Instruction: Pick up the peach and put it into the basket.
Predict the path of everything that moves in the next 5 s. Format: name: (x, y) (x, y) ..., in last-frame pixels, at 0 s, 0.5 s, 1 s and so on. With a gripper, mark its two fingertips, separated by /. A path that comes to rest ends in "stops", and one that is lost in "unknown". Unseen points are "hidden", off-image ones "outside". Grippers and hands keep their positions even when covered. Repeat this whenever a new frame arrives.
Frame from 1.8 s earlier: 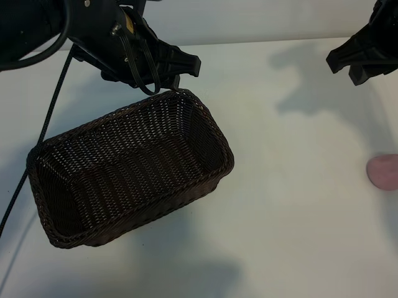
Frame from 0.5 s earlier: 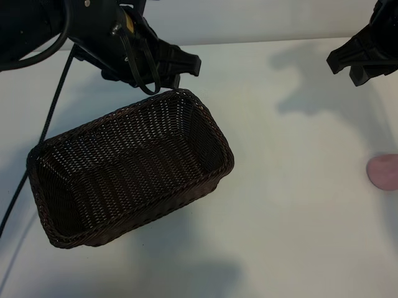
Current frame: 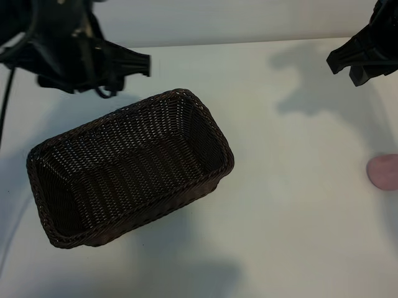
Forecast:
dark brown wicker basket: (130, 169) (130, 169) (130, 169) (130, 169) (130, 169) (130, 169) (130, 169) (130, 169) (130, 169) (129, 167) (141, 167)
left gripper: (118, 90)/(73, 92) (68, 66)/(22, 74) (35, 112)/(1, 119) outside outside (36, 196)/(8, 206) (66, 190)/(31, 207) (80, 191)/(43, 208) (81, 195)/(49, 209) (70, 195)/(52, 203) (74, 183)/(59, 188)

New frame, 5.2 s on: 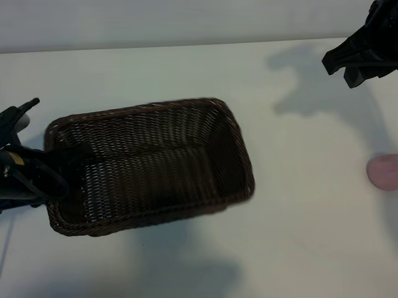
dark brown wicker basket: (149, 166) (152, 148) (155, 129) (171, 107) (200, 94) (220, 105) (216, 116) (217, 122) (222, 127) stops
left gripper: (78, 176)/(63, 180) (81, 158)/(66, 163) (84, 140)/(70, 146) (99, 115)/(84, 120) (128, 96)/(113, 100) (154, 103)/(140, 108) (154, 110)/(140, 114) (157, 112)/(138, 119) (166, 108)/(129, 129) (161, 102)/(124, 121) (132, 103)/(94, 116)

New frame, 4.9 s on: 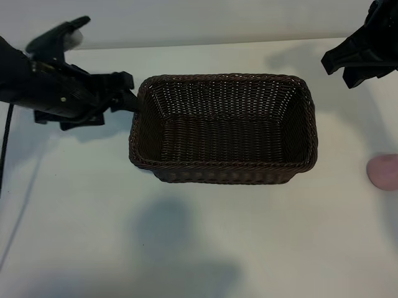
left gripper: (141, 109)/(103, 123) (87, 76)/(46, 80) outside outside outside outside outside outside outside outside outside
right gripper: (351, 88)/(381, 77) (351, 88)/(381, 77) (351, 88)/(381, 77) (351, 88)/(381, 77) (351, 88)/(381, 77) (351, 88)/(381, 77) (351, 88)/(381, 77) (351, 88)/(381, 77) (365, 82)/(396, 71) (369, 100)/(397, 91) (391, 151)/(397, 143)

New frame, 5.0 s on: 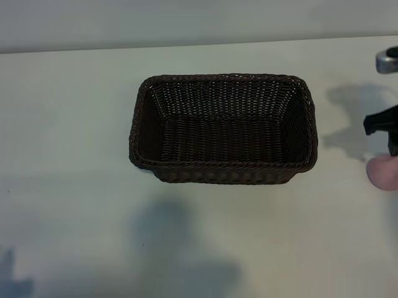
pink peach: (385, 172) (385, 172) (385, 172) (385, 172) (386, 172) (388, 171) (393, 149) (377, 104) (307, 97) (260, 113) (253, 129)
right gripper: (392, 155)/(397, 148) (386, 159)/(397, 152) (384, 155)/(397, 150) (378, 164)/(397, 159) (376, 169)/(396, 162) (385, 172)/(395, 158) (394, 149)/(397, 136) (378, 99)/(378, 87) (313, 95)/(311, 81) (264, 111)/(263, 98) (255, 124)/(260, 112)

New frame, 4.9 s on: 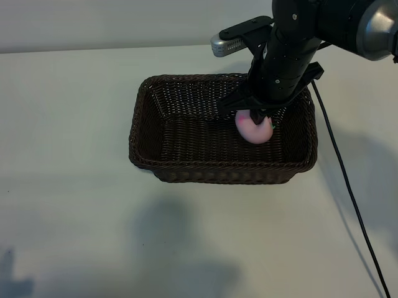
pink peach: (254, 125) (247, 139) (244, 145) stops
right gripper: (257, 124)/(256, 110) (248, 127)/(270, 115) (275, 105)/(310, 94) (325, 66)/(363, 57) outside outside outside outside outside outside outside

